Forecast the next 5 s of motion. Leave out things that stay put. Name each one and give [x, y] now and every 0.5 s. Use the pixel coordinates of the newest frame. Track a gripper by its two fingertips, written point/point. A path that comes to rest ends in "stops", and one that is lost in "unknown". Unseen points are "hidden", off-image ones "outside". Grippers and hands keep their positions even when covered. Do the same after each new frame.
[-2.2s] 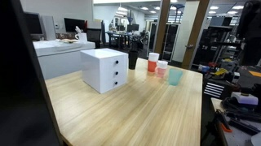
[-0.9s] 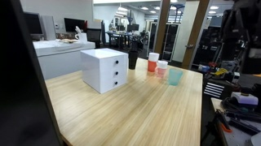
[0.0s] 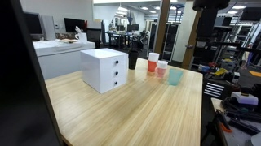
gripper: [198, 52]/[197, 57] [193, 47]/[190, 50] [195, 49]/[188, 51] [195, 50]/[187, 52] [193, 52]/[185, 53] [190, 56]/[182, 57] [189, 61]/[181, 63] [185, 65]/[178, 68] [182, 67]/[172, 69] [180, 68]/[169, 70] [180, 70]/[168, 73]

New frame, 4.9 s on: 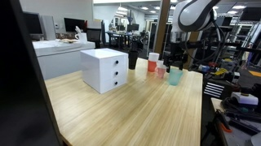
teal plastic cup: [175, 77] [175, 77] [175, 77] [177, 75] [176, 70] [177, 60] [174, 51] [166, 44] [159, 40] [151, 38] [144, 39]
gripper: [180, 70]/[168, 72] [181, 72]/[169, 74] [184, 75]/[172, 78] [183, 76]/[173, 79] [182, 71]/[172, 73] [184, 61]/[174, 63] [181, 53]/[171, 54] [172, 46]/[164, 47] [164, 41]/[155, 42] [157, 39]/[149, 39] [149, 41]/[141, 42]

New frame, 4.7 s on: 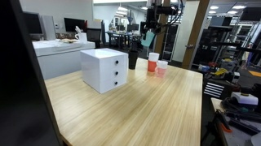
teal plastic cup: [147, 38] [140, 40] [136, 43] [133, 45] [134, 49] [135, 53] stops
gripper: [153, 40]/[145, 40] [145, 42]/[138, 42] [140, 43]/[133, 43] [137, 47]/[130, 47] [138, 49]/[130, 50] [143, 51]/[134, 52] [143, 45]/[133, 47] [148, 35]/[138, 36] [162, 43]/[151, 44] [167, 51]/[156, 52] [167, 53]/[156, 53]

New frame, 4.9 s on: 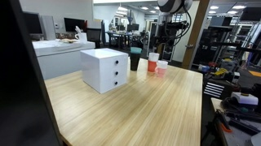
gripper: [167, 53]/[157, 53] [167, 52]/[156, 53] [166, 50]/[155, 50] [167, 50]/[156, 50] [167, 51]/[156, 51] [164, 52]/[154, 52] [160, 53]/[150, 53] [157, 53]/[147, 53] [157, 53]/[147, 54] [159, 53]/[148, 53] [161, 53]/[151, 54]

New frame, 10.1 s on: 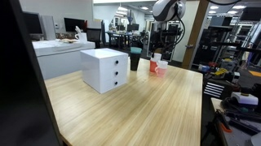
stacked red and white cups: [155, 62] [155, 62] [155, 62] [155, 62] [156, 62] [156, 62] [156, 62] [156, 62] [157, 59] [156, 50] [154, 41]
gripper: [164, 56]/[153, 58] [163, 57]/[152, 59] [162, 56]/[152, 58] [163, 59]/[155, 60] [164, 59]/[154, 60] [164, 58]/[154, 59] [163, 58]/[153, 59] [162, 58]/[154, 59] [162, 55]/[155, 56] [162, 46]/[154, 47] [157, 35]/[149, 34]

